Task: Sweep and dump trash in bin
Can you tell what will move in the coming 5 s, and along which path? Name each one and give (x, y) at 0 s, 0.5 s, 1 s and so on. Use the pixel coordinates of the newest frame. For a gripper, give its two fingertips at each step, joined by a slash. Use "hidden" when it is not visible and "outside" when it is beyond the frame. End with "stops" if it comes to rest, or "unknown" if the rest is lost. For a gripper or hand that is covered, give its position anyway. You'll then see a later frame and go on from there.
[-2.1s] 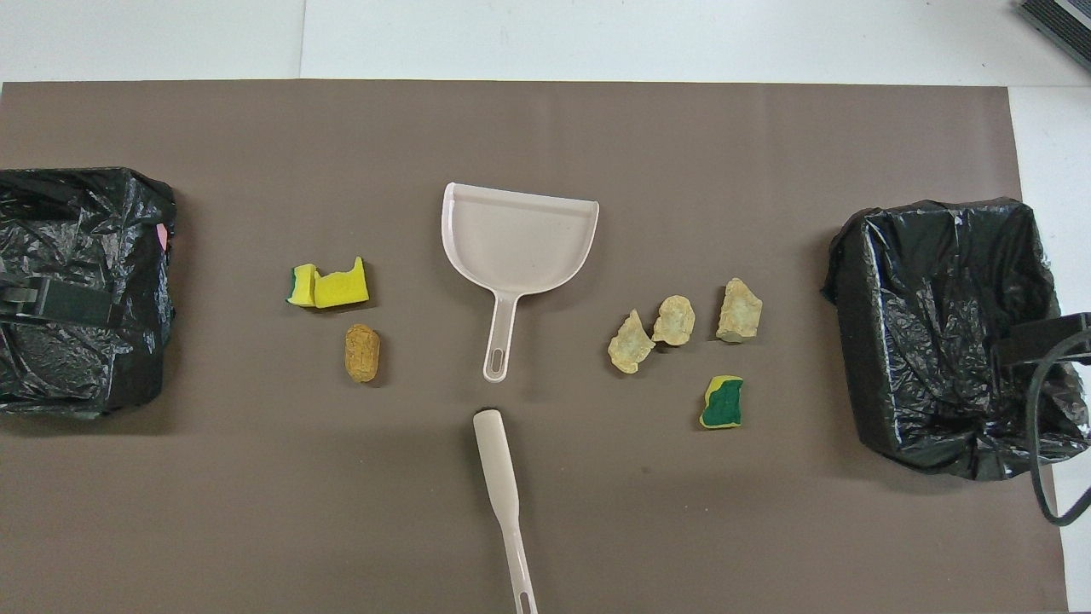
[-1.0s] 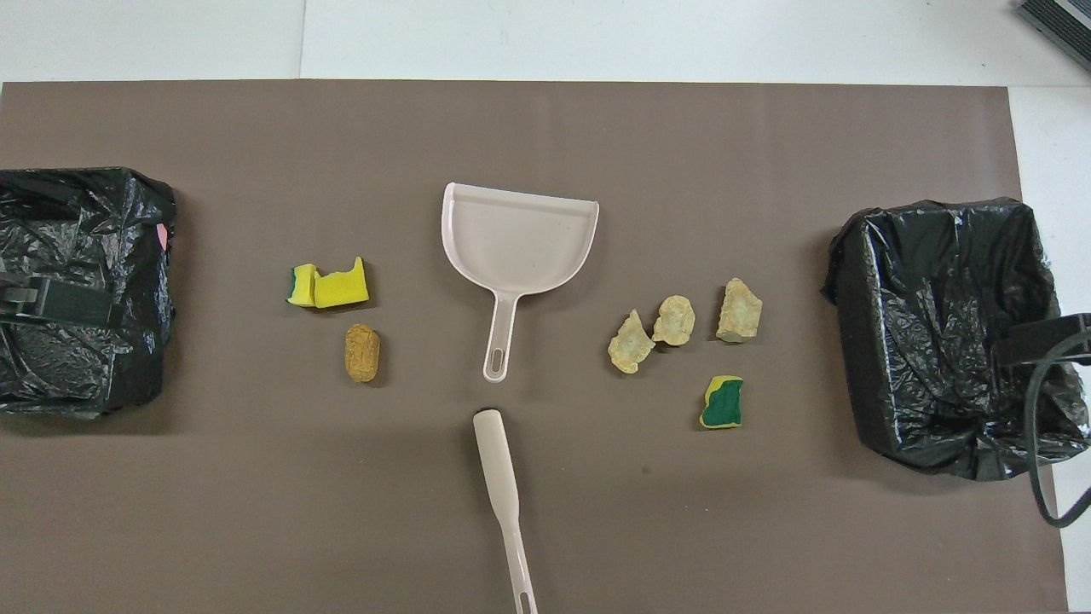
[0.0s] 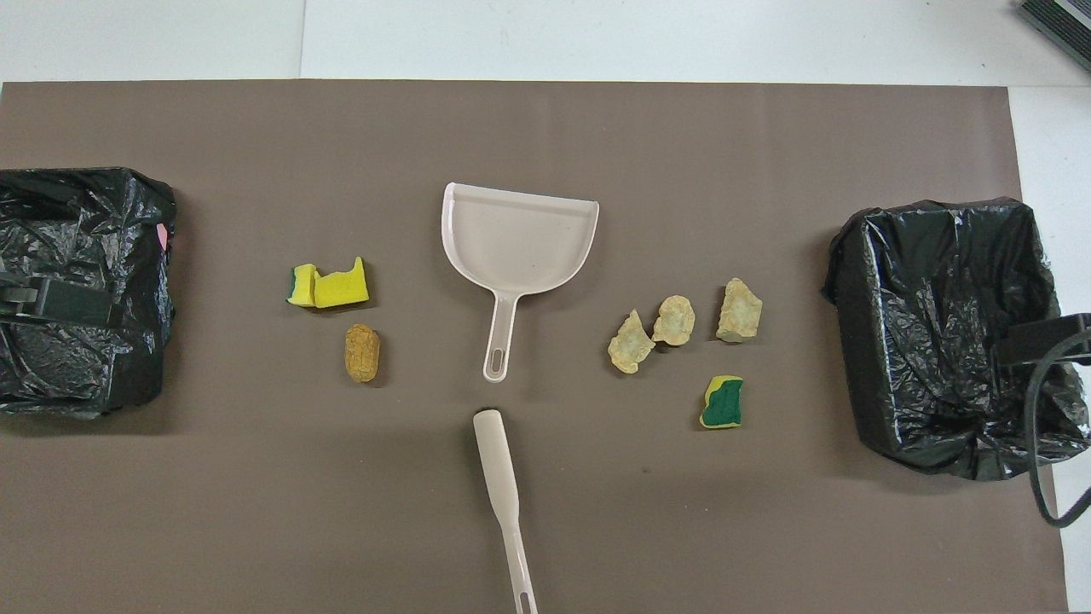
robot's left gripper: (112, 317)/(14, 309) (112, 318)/(15, 311) (129, 315)/(31, 305) (179, 242)/(83, 234) (284, 249)/(197, 246) (366, 359)/(281, 360) (416, 433)/(334, 436) (491, 487)/(415, 496) (540, 548)/(472, 558) (552, 553)/(487, 564) (542, 554)/(494, 562)

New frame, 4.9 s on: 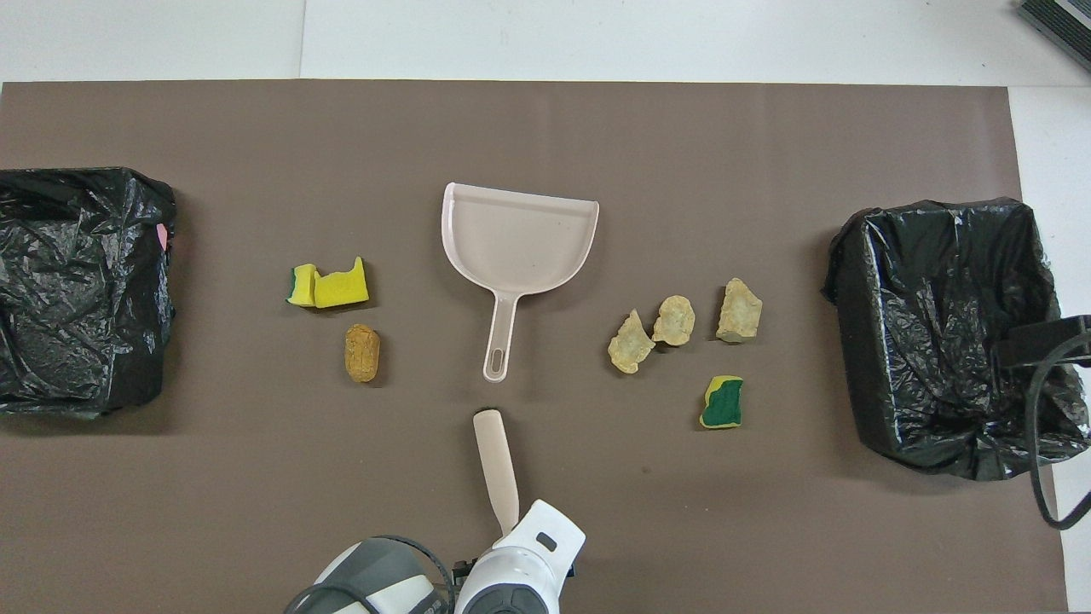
beige dustpan: (516, 254) (516, 254) (516, 254) (516, 254) (516, 254) (516, 254) (516, 254) (515, 254) (512, 254) (527, 239) (561, 262)
beige hand brush: (505, 507) (500, 508) (446, 482) (304, 399) (187, 305) (149, 271) (143, 270) (140, 269) (140, 269) (139, 270) (173, 279)
robot's left gripper: (550, 554)/(488, 563) (517, 562)/(499, 564) (458, 533)/(438, 533) (303, 463)/(281, 461) (169, 360)/(148, 357) (119, 330)/(100, 324) (125, 329)/(105, 322) (124, 329)/(105, 322) (124, 329)/(104, 322) (124, 329)/(104, 323) (179, 337)/(159, 337)
robot's right gripper: outside/(1008, 354) outside/(1007, 355) (1067, 337)/(966, 338) (868, 294)/(782, 286) (665, 292)/(591, 276) (555, 327)/(490, 320) (535, 329)/(482, 326) (525, 338)/(485, 336) (517, 339)/(495, 339) (545, 327)/(522, 329) (641, 328)/(622, 343)

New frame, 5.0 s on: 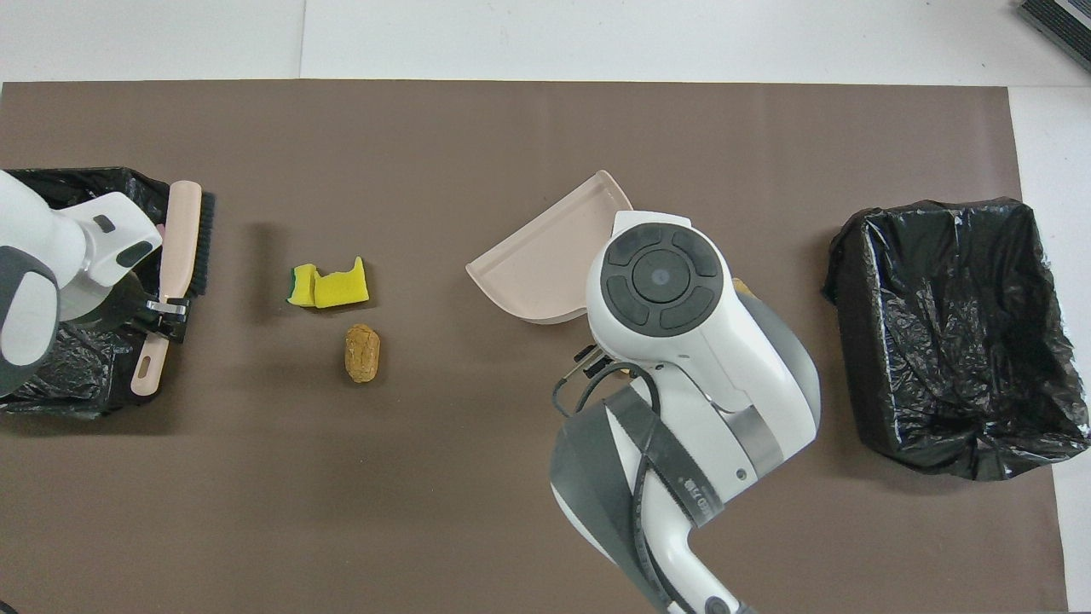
beige dustpan: (563, 263) (566, 296) (551, 320) (533, 325) (524, 325) stops
beige hand brush: (174, 280) (238, 319) (296, 341) (348, 351) (404, 359) (379, 357) (338, 380) (363, 391) (408, 373) (450, 355) (379, 350)
yellow sponge piece: (341, 285) (341, 285) (372, 289) (427, 299) (504, 310) (542, 316) (542, 316) (540, 312) (536, 306) stops
green and yellow sponge piece: (302, 285) (302, 285) (335, 291) (385, 300) (440, 309) (416, 308) (371, 332) hidden hidden hidden (450, 327)
brown nugget: (361, 353) (361, 353) (361, 353) (377, 357) (424, 369) (434, 368) (425, 365) (447, 366) (486, 366) (525, 365) (525, 365)
robot's left gripper: (182, 338)/(162, 338) (252, 378)/(233, 376) (296, 390)/(278, 389) (351, 399)/(334, 397) (422, 421)/(405, 417) (400, 399)/(381, 401) (328, 431)/(310, 436) (396, 450)/(379, 455) (456, 426)/(439, 431) (468, 406)/(450, 408) (382, 394)/(364, 397)
robot's right gripper: (643, 327)/(624, 343) (668, 328)/(659, 349) (654, 334)/(649, 356) (626, 338)/(621, 359) stops

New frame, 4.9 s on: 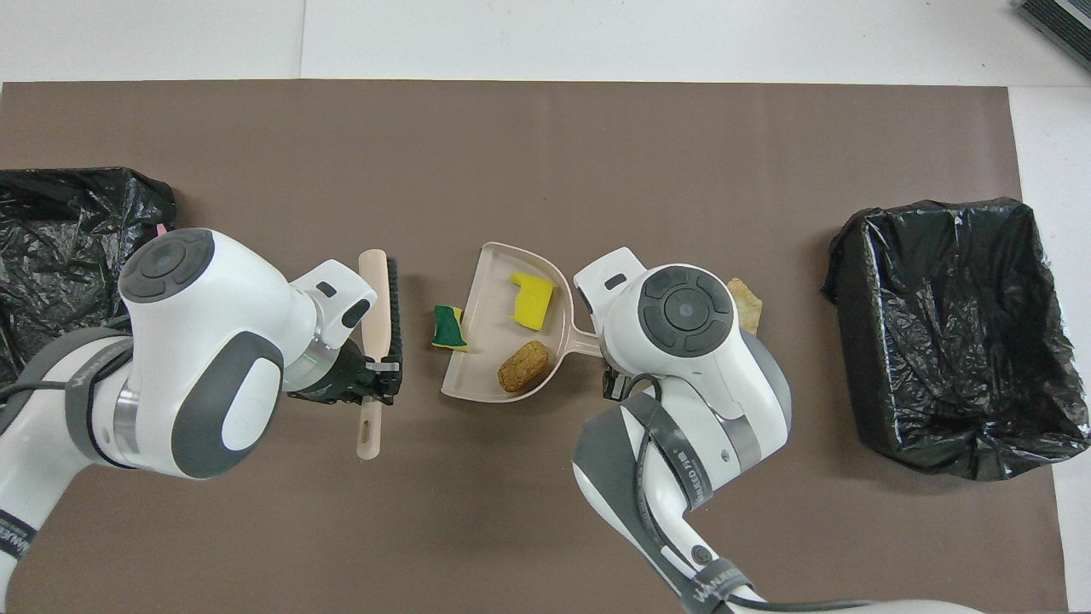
beige dustpan: (520, 324) (520, 324) (520, 324) (520, 324) (520, 324) (520, 324) (520, 324) (520, 324) (516, 319) (509, 304) (541, 259)
beige hand brush: (375, 346) (408, 380) (442, 392) (427, 377) (438, 425) (430, 489) (402, 525) (364, 466) (340, 427) (329, 411) (329, 412)
yellow sponge piece: (532, 300) (532, 300) (532, 300) (532, 300) (532, 300) (532, 300) (532, 300) (532, 300) (527, 294) (519, 278) (555, 233)
green and yellow sponge piece: (450, 327) (454, 329) (488, 343) (473, 321) (484, 362) (489, 374) (489, 375) (489, 375) (484, 369) (474, 356) (498, 313)
brown nugget: (525, 365) (525, 365) (525, 365) (525, 365) (525, 365) (526, 364) (527, 363) (527, 363) (522, 358) (514, 345) (544, 306)
robot's left gripper: (390, 396)/(372, 399) (418, 432)/(400, 432) (446, 439)/(428, 437) (427, 426)/(408, 425) (443, 477)/(424, 474) (429, 544)/(410, 540) (400, 584)/(380, 579) (363, 525)/(341, 523) (336, 473)/(314, 474) stops
robot's right gripper: (619, 340)/(614, 361) (619, 340)/(614, 361) (619, 340)/(614, 361) (619, 340)/(614, 361) (619, 340)/(614, 361) (618, 340)/(613, 361) (618, 340)/(613, 361) (618, 340)/(613, 361) (617, 338)/(612, 359) (611, 321)/(606, 343) (643, 294)/(636, 318)

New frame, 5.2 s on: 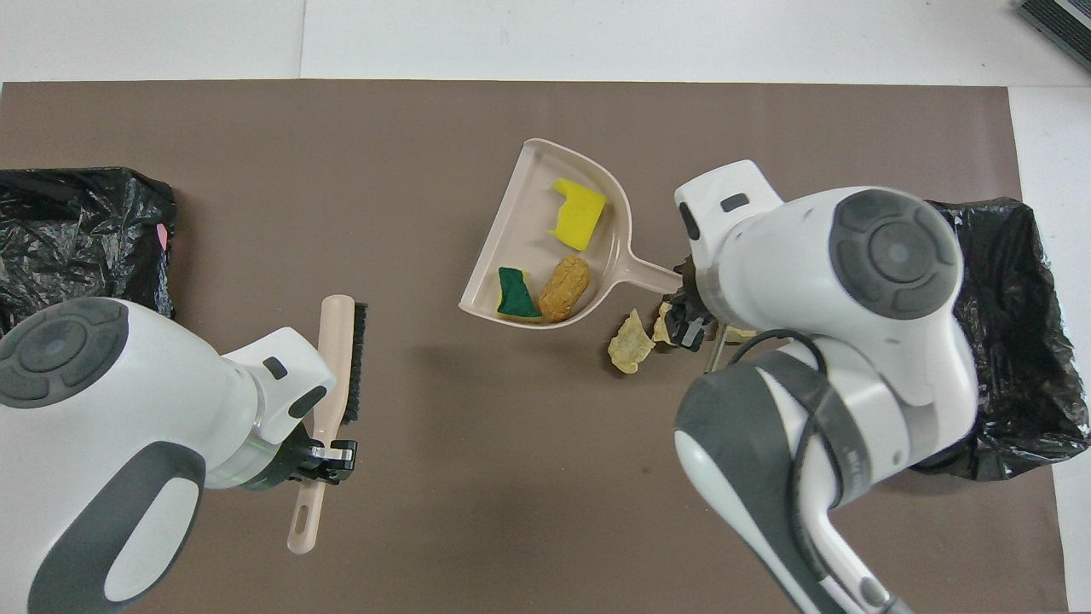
beige dustpan: (563, 239) (712, 148) (875, 131) (951, 222) (1020, 323) (1064, 357) (1084, 360) (1050, 340) (900, 283) (769, 227) (631, 206)
beige hand brush: (329, 413) (392, 426) (490, 464) (504, 473) (495, 475) stops
yellow sponge piece: (578, 213) (732, 127) (893, 111) (956, 203) (1008, 297) (1015, 328) (972, 341) (996, 353) hidden (996, 353) (996, 353)
green and yellow sponge piece: (516, 293) (643, 188) (794, 149) (881, 264) (948, 372) (944, 404) (921, 387) (915, 385) (915, 385) (915, 385) hidden
brown nugget: (564, 288) (696, 197) (845, 169) (938, 274) (1004, 369) (991, 394) (939, 404) (929, 408) (929, 408) (929, 408) hidden
robot's left gripper: (334, 473)/(313, 473) (401, 478)/(380, 479) (502, 514)/(484, 514) (516, 522)/(498, 523) (508, 521)/(490, 522) (518, 522)/(475, 525) (489, 454)/(423, 466) (336, 394)/(260, 403) (180, 353)/(98, 355) (169, 294)/(84, 294) (168, 289)/(82, 288)
robot's right gripper: (685, 272)/(676, 296) (826, 214)/(809, 235) (973, 209)/(951, 225) (1089, 278)/(1077, 301) outside outside outside outside (1089, 324)/(1080, 352) (859, 311)/(833, 324) (657, 302)/(632, 305)

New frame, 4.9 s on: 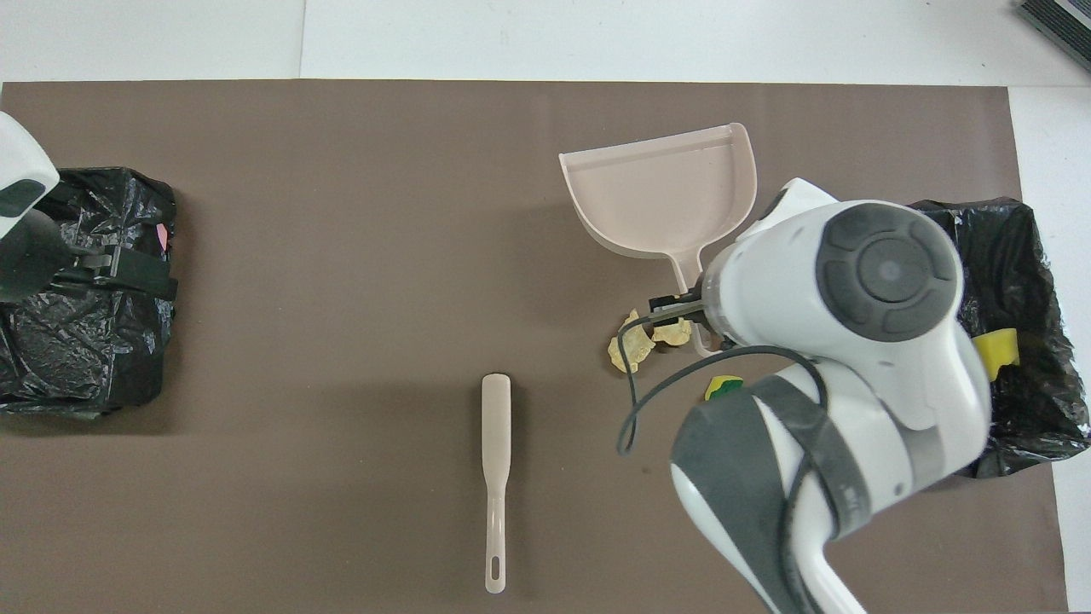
beige dustpan: (665, 205) (540, 211) (514, 222) (506, 227) (506, 227) (506, 227) (506, 227) (506, 227) (506, 227) (518, 224) (442, 185)
robot's left gripper: (168, 290)/(83, 289) (161, 276)/(74, 276) (118, 288)/(22, 287) (120, 283)/(24, 283) (221, 243)/(130, 247) (401, 223)/(321, 230) (521, 273)/(455, 277) (543, 319)/(481, 318) (527, 318)/(480, 316) (507, 314)/(486, 310) (403, 283)/(381, 273)
robot's right gripper: (714, 302)/(688, 307) (553, 296)/(530, 296) (515, 299)/(478, 299) (575, 312)/(498, 312) (644, 378)/(561, 380) (678, 440)/(600, 443) (683, 445)/(606, 449) (684, 445)/(607, 450) (685, 445)/(607, 450) (684, 445)/(607, 450) (638, 462)/(562, 471)

